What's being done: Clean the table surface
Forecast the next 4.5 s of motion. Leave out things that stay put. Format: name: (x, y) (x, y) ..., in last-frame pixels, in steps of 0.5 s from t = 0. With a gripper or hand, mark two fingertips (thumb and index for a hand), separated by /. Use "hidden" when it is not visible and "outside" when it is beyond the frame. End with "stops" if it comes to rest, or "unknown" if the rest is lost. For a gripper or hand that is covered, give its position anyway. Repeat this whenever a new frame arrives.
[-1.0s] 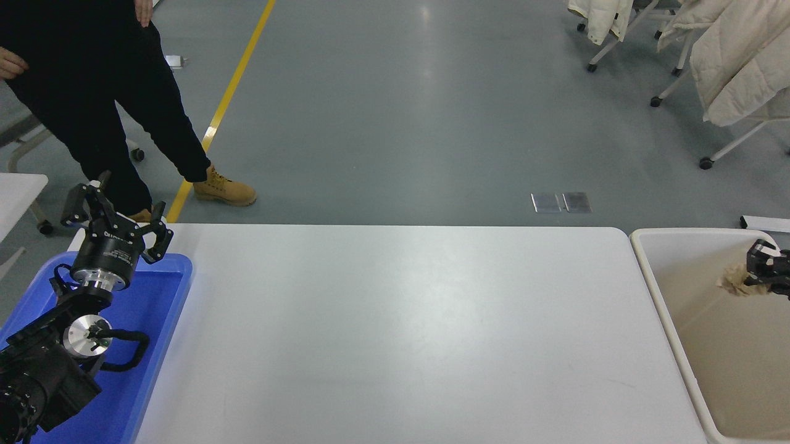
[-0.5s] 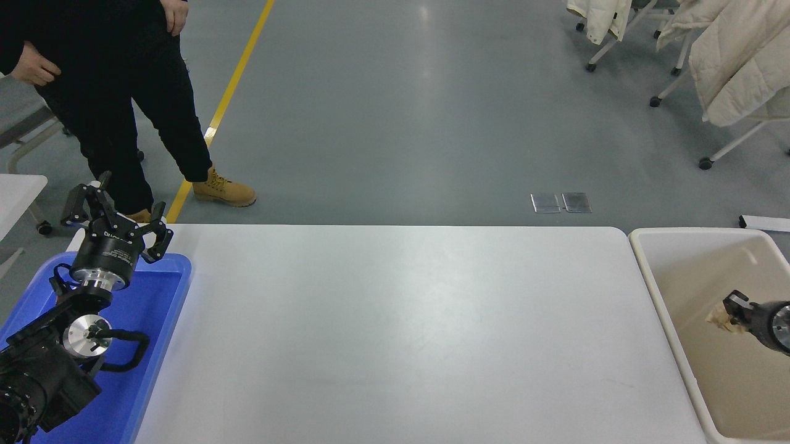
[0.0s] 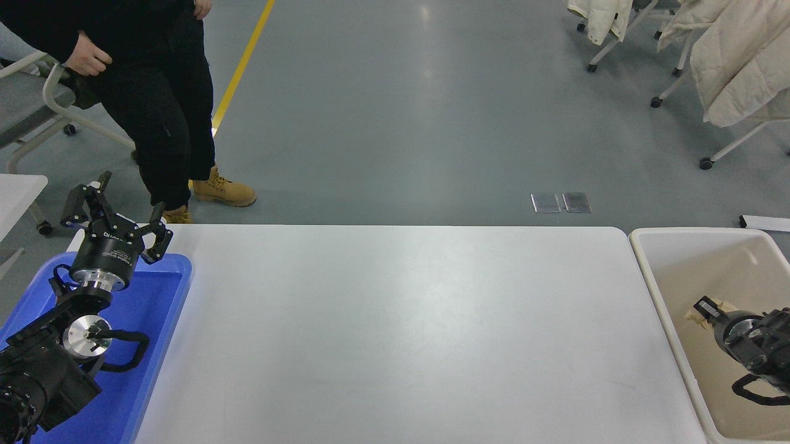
crumpled brown paper: (711, 316) (718, 308) (699, 344) hidden hidden hidden hidden hidden hidden hidden
left hand: (111, 60)/(104, 68) (216, 43)/(219, 58) (333, 61)/(330, 73) (399, 78)/(393, 89) (401, 98)/(397, 105) (418, 110)/(417, 118) (386, 43)/(346, 69) outside (411, 122)/(407, 133) (413, 161)/(412, 174)
right hand: (196, 15)/(200, 20) (283, 7)/(286, 16) outside (506, 41)/(507, 51) (559, 95)/(560, 102) (609, 119)/(603, 127) (614, 120)/(605, 124) (616, 125)/(606, 134) (602, 125)/(594, 136) (595, 138)/(596, 152)
robot's right gripper: (713, 316)/(713, 316) (706, 293)/(743, 332) (744, 281)/(775, 325) (745, 237)/(755, 285) (687, 180)/(660, 224) (646, 170)/(603, 203) (638, 176)/(592, 205) (636, 179)/(590, 206) (619, 184)/(575, 213) (606, 184)/(564, 215)

